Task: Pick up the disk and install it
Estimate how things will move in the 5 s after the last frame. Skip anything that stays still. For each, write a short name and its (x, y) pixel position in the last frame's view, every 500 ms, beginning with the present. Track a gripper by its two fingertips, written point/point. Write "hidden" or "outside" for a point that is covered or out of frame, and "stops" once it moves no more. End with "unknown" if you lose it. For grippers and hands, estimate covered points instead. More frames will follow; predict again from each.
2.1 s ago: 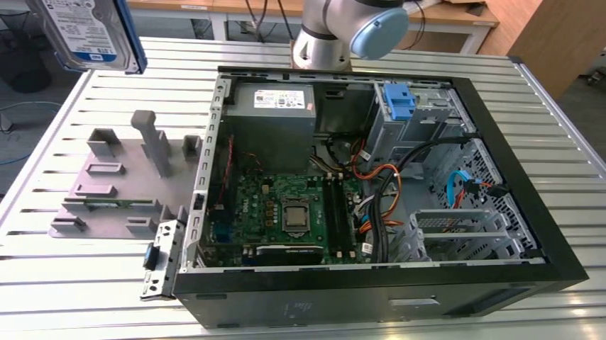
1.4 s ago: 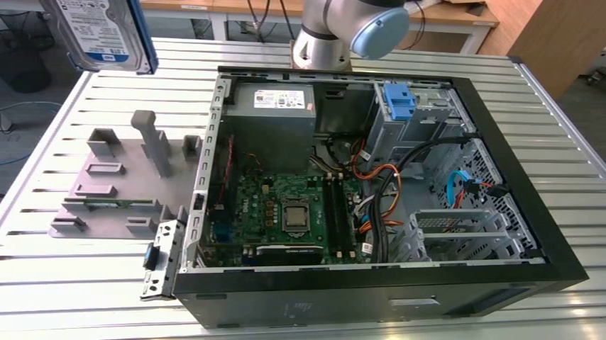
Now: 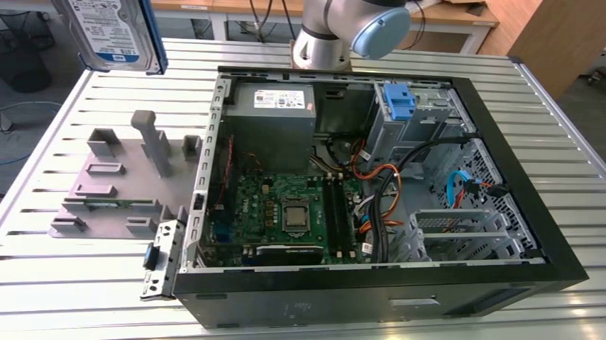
hard disk in blue caddy: (108, 21) (107, 17) (107, 15) (108, 15) (113, 15) (122, 16) (131, 16) (139, 17) (149, 17) (161, 17) (172, 18)

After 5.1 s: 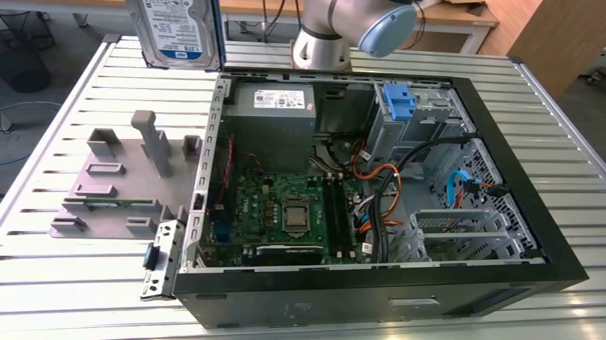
hard disk in blue caddy: (174, 18) (186, 18) (197, 18) (211, 19) (221, 19) (226, 19) (230, 20) (230, 23) (229, 26) (231, 28) (235, 31)

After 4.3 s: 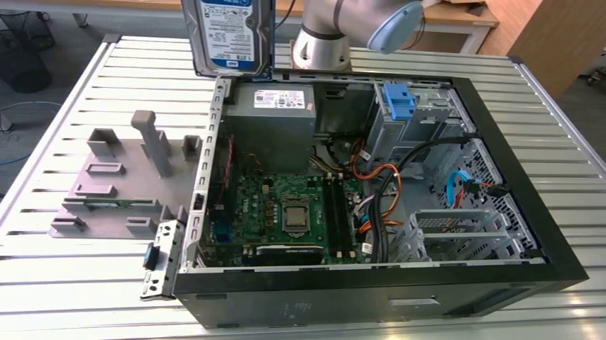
hard disk in blue caddy: (229, 27) (233, 30) (237, 32) (246, 34) (259, 36) (270, 37) (279, 38) (282, 38) (286, 38) (294, 39) (307, 39)
gripper: outside outside outside outside outside outside outside outside/(284, 0) outside/(284, 0) outside/(295, 1) outside/(309, 2)

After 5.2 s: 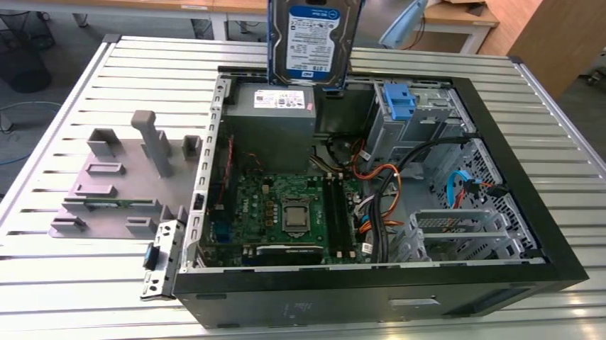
hard disk in blue caddy: (312, 40) (324, 40) (334, 41) (339, 43) (345, 45) (348, 47) (348, 49) (348, 52) (347, 53) (346, 54) (348, 58)
gripper: outside/(314, 2) outside/(329, 3) outside/(344, 4) outside/(348, 5) outside/(353, 6) outside/(355, 10) (354, 3)/(356, 15) (355, 4)/(357, 15) (352, 5)/(354, 16) (353, 6)/(355, 17) (353, 9)/(355, 21)

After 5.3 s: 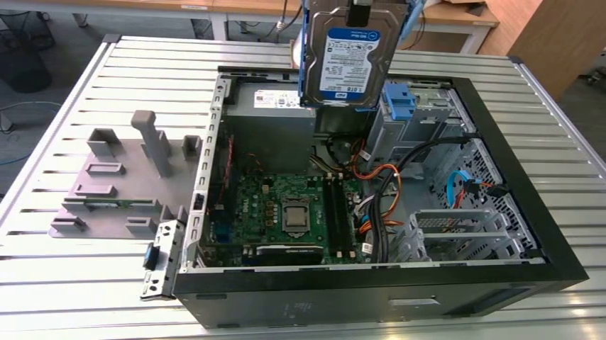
hard disk in blue caddy: (348, 60) (349, 64) (351, 69) (353, 75) (354, 82) (356, 87) (357, 93) (357, 96) (358, 99) stops
gripper: (354, 11)/(356, 23) (355, 15)/(357, 27) (356, 19)/(358, 31) (358, 24)/(360, 37) (359, 30)/(362, 44) (361, 37)/(364, 51) (363, 44)/(366, 59) (364, 48)/(367, 64) stops

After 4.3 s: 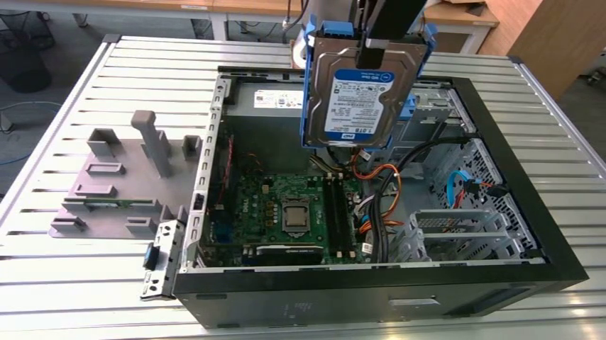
hard disk in blue caddy: (358, 101) (358, 102) (359, 104) (359, 105) (359, 106) (360, 107) (360, 109) (362, 115) (363, 122) (365, 128) (368, 136)
gripper: (365, 49)/(367, 65) (365, 50)/(368, 66) (365, 52)/(368, 68) (366, 53)/(368, 69) (366, 53)/(369, 69) (366, 53)/(369, 70) (366, 55)/(369, 72) (368, 59)/(371, 76) (370, 65)/(373, 83) (372, 73)/(375, 92) (374, 82)/(378, 102)

